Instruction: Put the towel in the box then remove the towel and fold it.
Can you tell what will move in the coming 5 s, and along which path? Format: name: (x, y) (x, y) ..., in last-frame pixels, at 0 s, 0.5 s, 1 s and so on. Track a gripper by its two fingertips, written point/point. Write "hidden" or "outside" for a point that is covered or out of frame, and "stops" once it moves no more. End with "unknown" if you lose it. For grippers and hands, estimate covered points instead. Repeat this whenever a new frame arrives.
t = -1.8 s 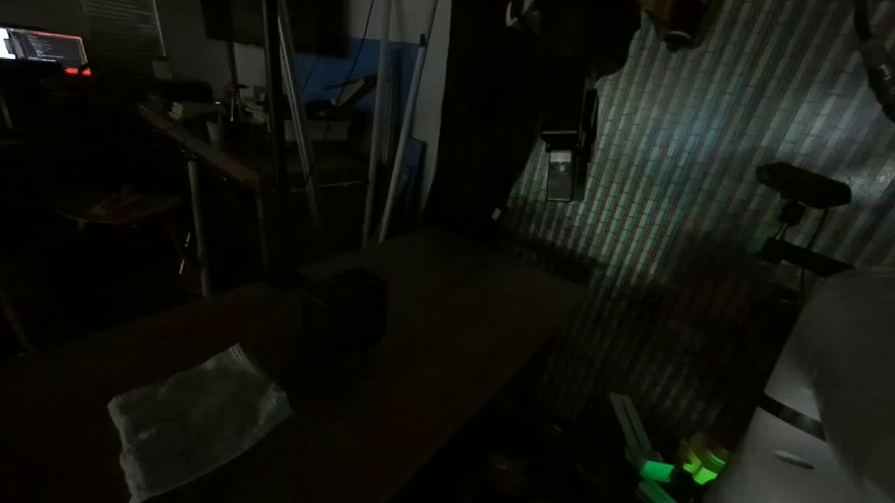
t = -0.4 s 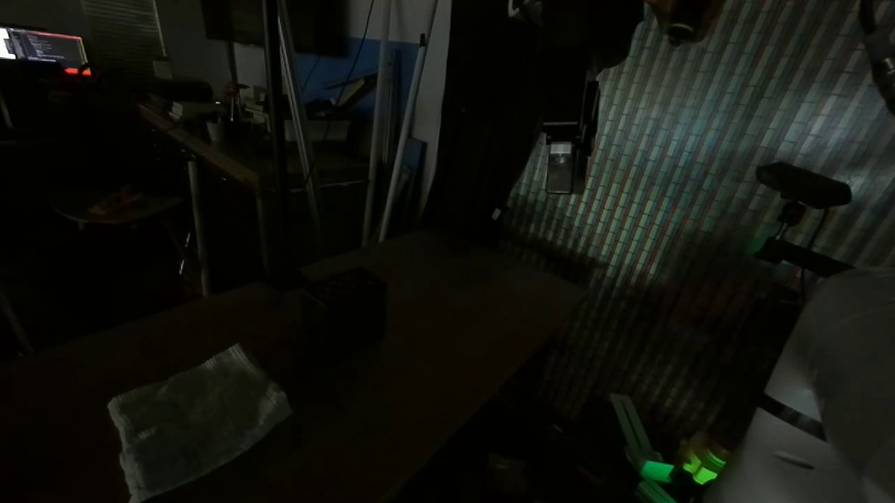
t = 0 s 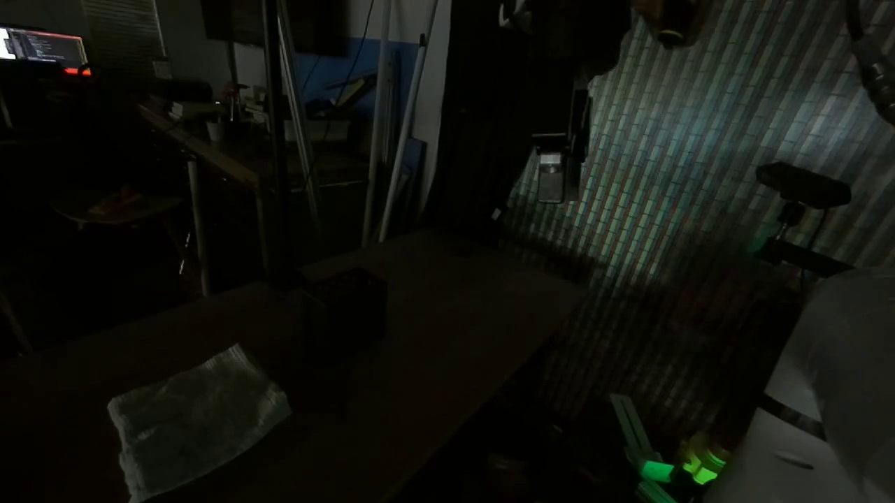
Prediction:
white towel: (196, 418) (196, 418) (196, 418) (196, 418) (196, 418) (196, 418) (196, 418) (195, 419) (183, 439) (131, 469) (77, 493)
gripper: (566, 199)/(551, 203) (444, 199)/(384, 206) (253, 176)/(136, 186) (200, 184)/(104, 208) (179, 231)/(102, 262) (180, 284)/(117, 321) (201, 335)/(148, 376) (226, 378)/(181, 420) (225, 405)/(177, 447) (154, 458)/(123, 482) (74, 479)/(60, 488)

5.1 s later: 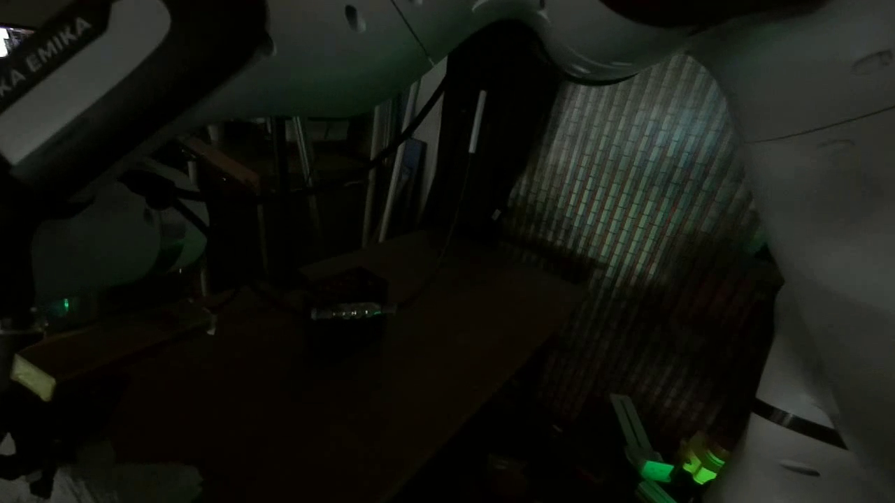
white towel: (70, 493) (84, 436) (205, 325) (334, 257) (368, 247) (362, 253) (356, 262) (354, 280) (350, 289) (344, 293) (338, 296)
black box: (344, 310) (344, 310) (344, 310) (344, 310) (344, 310) (344, 310) (344, 310) (344, 310) (342, 318) (339, 323) (336, 328)
gripper: (66, 479)/(52, 488) (46, 421)/(29, 430) (202, 279)/(192, 283) (350, 222)/(345, 225) (372, 220)/(367, 223) (364, 224)/(359, 227) (357, 242)/(353, 245) (350, 267)/(345, 270) (343, 286)/(338, 288) (339, 291)/(334, 293) (334, 304)/(329, 306)

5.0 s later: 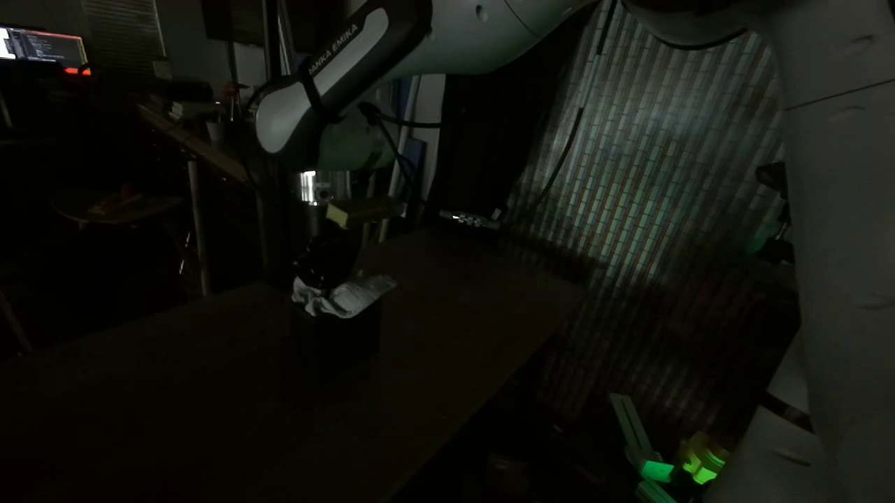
white towel: (338, 296) (329, 306) (319, 315) (315, 320) (314, 320) (312, 318) (312, 317) (311, 319) (310, 323) (306, 329) (301, 336)
black box: (336, 328) (327, 339) (318, 350) (312, 359) (310, 361) (310, 361) (310, 361) (310, 361) (310, 361) (306, 364) (302, 368)
gripper: (334, 304)/(329, 306) (320, 323)/(314, 325) (311, 332)/(305, 334) (320, 324)/(297, 334) (328, 295)/(285, 316) (321, 282)/(300, 295) (309, 278)/(308, 278) (306, 293)/(306, 293) (303, 320)/(303, 320) (299, 338)/(298, 338) (291, 351)/(290, 351)

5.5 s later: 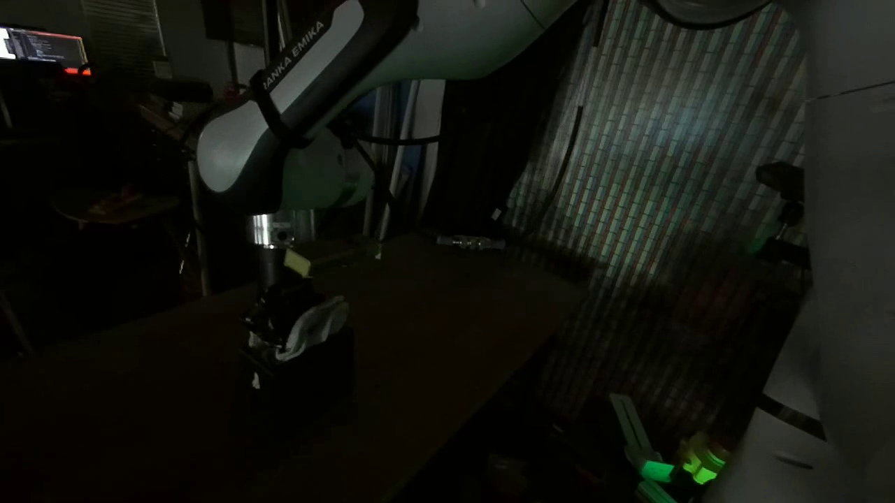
white towel: (296, 342) (296, 358) (299, 371) (304, 370) (306, 369) (306, 369) (306, 369) (306, 370) (306, 371) (306, 375) (306, 381)
gripper: (292, 362)/(291, 362) (295, 390)/(295, 390) (295, 399)/(295, 400) (310, 375)/(310, 375) (322, 309)/(321, 310) (319, 302)/(319, 302) (311, 303)/(311, 303) (304, 313)/(304, 313) (296, 329)/(295, 329) (299, 347)/(299, 347) (298, 365)/(297, 365)

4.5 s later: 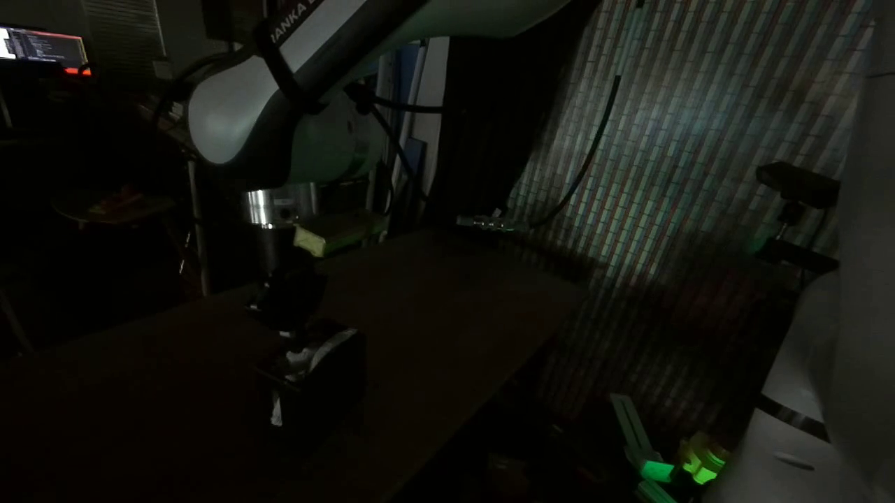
white towel: (306, 376) (306, 381) (302, 392) (299, 396) (297, 396) (295, 397) (295, 397) (295, 397) (295, 402) (290, 406) (288, 407)
black box: (310, 376) (310, 377) (305, 384) (302, 386) (300, 387) (298, 388) (298, 388) (298, 388) (298, 391) (293, 395) (291, 395)
gripper: (299, 348)/(299, 348) (298, 367)/(297, 367) (295, 398)/(295, 399) (292, 410)/(292, 410) (289, 403)/(289, 403) (279, 366)/(278, 366) (295, 360)/(294, 360) (304, 371)/(304, 371) (309, 399)/(309, 400) (299, 416)/(298, 416) (297, 407)/(297, 408)

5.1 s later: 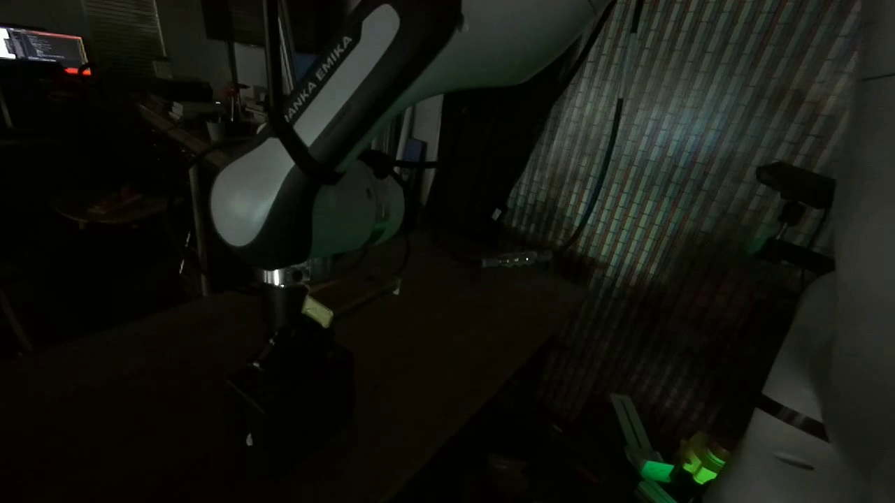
gripper: (298, 402)/(297, 402) (288, 346)/(288, 346) (283, 347)/(280, 349) (293, 369)/(284, 376) (296, 388)/(283, 398) (307, 385)/(269, 413) (295, 393)/(271, 410) (295, 409)/(279, 421) (300, 400)/(274, 417) stops

